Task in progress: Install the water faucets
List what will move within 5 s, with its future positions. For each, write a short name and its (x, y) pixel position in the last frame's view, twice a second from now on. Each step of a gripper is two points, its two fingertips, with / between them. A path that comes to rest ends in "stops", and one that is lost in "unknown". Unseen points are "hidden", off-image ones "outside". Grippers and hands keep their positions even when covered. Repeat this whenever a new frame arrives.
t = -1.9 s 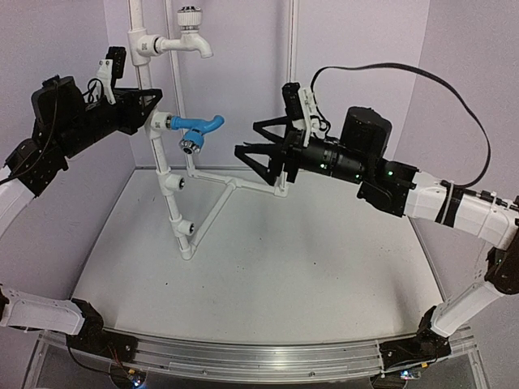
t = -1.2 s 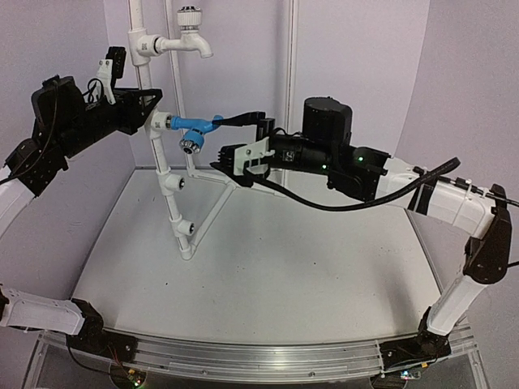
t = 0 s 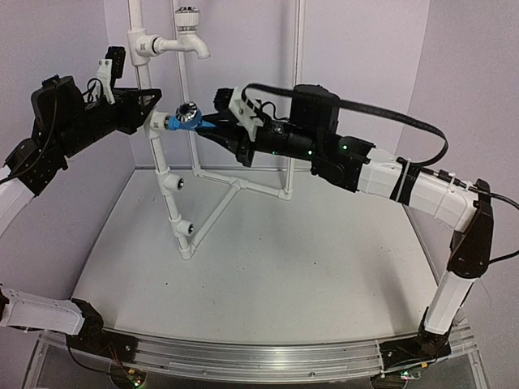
blue faucet: (191, 119) (197, 118) (199, 118) (200, 118) (200, 118) (200, 120) (202, 127) (198, 129) (200, 131) stops
white pipe frame: (200, 130) (199, 130) (199, 130) (200, 130) (200, 130) (200, 130) (201, 130) (199, 129) (202, 128) (207, 130) (210, 130)
left gripper: (161, 95)/(156, 91) (161, 94)/(156, 90) (163, 94)/(157, 91) (163, 95)/(157, 91) (163, 95)/(157, 91) (163, 95)/(157, 91) (165, 95)/(160, 91) (162, 94)/(157, 91) (166, 95)/(161, 91) (172, 96)/(166, 92) (175, 96)/(169, 92)
right gripper: (195, 130)/(200, 118) (204, 131)/(201, 116) (225, 134)/(237, 115) (223, 157)/(233, 115) (201, 146)/(204, 110) (187, 133)/(189, 113) (188, 128)/(193, 116) (195, 118)/(202, 114) (217, 122)/(217, 114) (209, 146)/(205, 124) (202, 154)/(196, 128)

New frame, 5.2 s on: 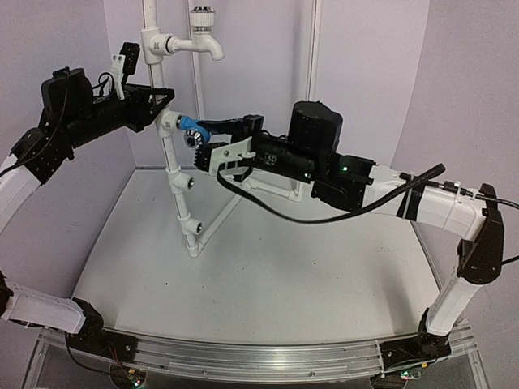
blue faucet: (200, 131) (210, 118) (211, 118) (212, 118) (212, 118) (211, 119) (209, 124) (204, 130) (208, 132) (208, 132) (207, 128)
right gripper: (199, 145)/(196, 123) (208, 110)/(214, 107) (254, 119)/(255, 98) (242, 141)/(254, 96) (218, 148)/(220, 106) (200, 138)/(202, 112) (196, 128)/(199, 115) (205, 113)/(213, 107) (242, 111)/(252, 93) (217, 157)/(217, 113) (200, 147)/(202, 119)

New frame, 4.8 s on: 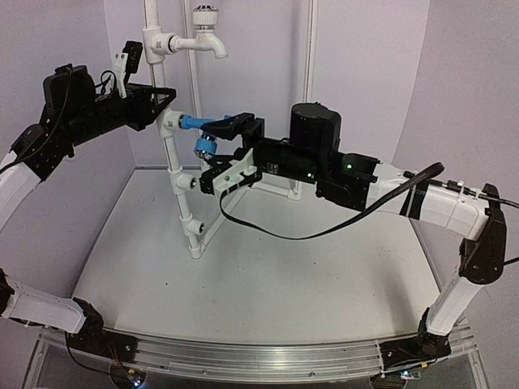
blue faucet: (208, 132) (206, 121) (211, 118) (211, 118) (211, 118) (211, 120) (213, 124) (208, 132) (208, 132) (208, 132) (205, 129)
right gripper: (204, 159)/(200, 127) (194, 128)/(206, 108) (233, 111)/(230, 93) (231, 149)/(238, 102) (201, 165)/(199, 126) (196, 135)/(197, 107) (196, 130)/(204, 109) (202, 114)/(200, 100) (238, 120)/(252, 81) (217, 162)/(215, 123) (197, 154)/(196, 127)

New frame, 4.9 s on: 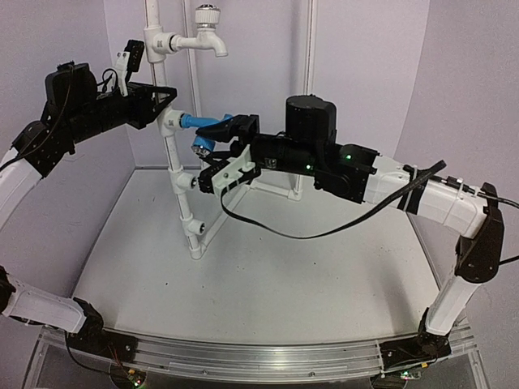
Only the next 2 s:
blue faucet: (206, 130) (203, 124) (213, 116) stops
left gripper: (177, 94)/(171, 90) (177, 93)/(171, 89) (181, 93)/(176, 89) (185, 112)/(179, 107) (158, 114)/(155, 109)
right gripper: (200, 157)/(195, 132) (188, 139)/(199, 109) (206, 98)/(209, 93) (250, 89)/(253, 85) (324, 88)/(328, 83)

